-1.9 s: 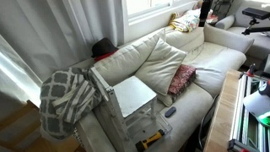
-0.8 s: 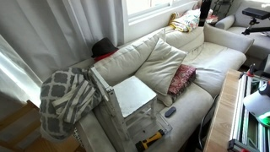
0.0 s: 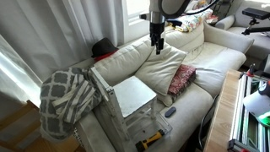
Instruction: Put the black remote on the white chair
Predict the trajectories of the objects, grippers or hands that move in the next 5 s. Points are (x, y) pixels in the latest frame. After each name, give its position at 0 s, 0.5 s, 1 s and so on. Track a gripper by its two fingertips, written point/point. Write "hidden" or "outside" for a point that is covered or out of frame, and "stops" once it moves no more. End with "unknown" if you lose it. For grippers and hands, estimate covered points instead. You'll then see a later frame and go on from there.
gripper: (153, 46)/(158, 54) (148, 55)/(154, 62) (152, 65)/(160, 71) (162, 90)/(172, 96) (163, 96)/(174, 101) (163, 103)/(173, 107) (164, 107)/(174, 112) (162, 105)/(172, 110) (164, 106)/(173, 111) (166, 106)/(175, 110) (166, 108)/(175, 113)

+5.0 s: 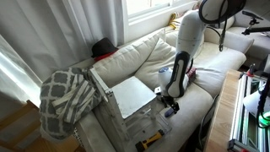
black remote: (170, 112) (169, 112) (169, 112) (170, 112) (170, 108) (172, 102) (170, 95) (163, 90) (159, 89) (148, 86) (143, 90)
gripper: (166, 108)/(175, 113) (167, 113)/(176, 118) (165, 110)/(173, 117) (166, 110)/(172, 115) (166, 109)/(170, 112) (170, 102)/(174, 105) (168, 95)/(171, 99) (160, 90)/(163, 95) (159, 89)/(162, 94) (145, 82)/(145, 87) (143, 89)/(141, 94)

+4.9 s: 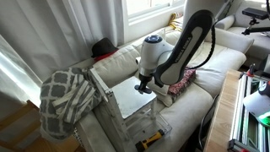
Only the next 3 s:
gripper: (143, 88)/(141, 93) (142, 91)/(139, 94) (141, 90)/(137, 94) (142, 88)/(135, 93) (141, 74)/(131, 82) (144, 59)/(135, 67) (146, 54)/(138, 62)

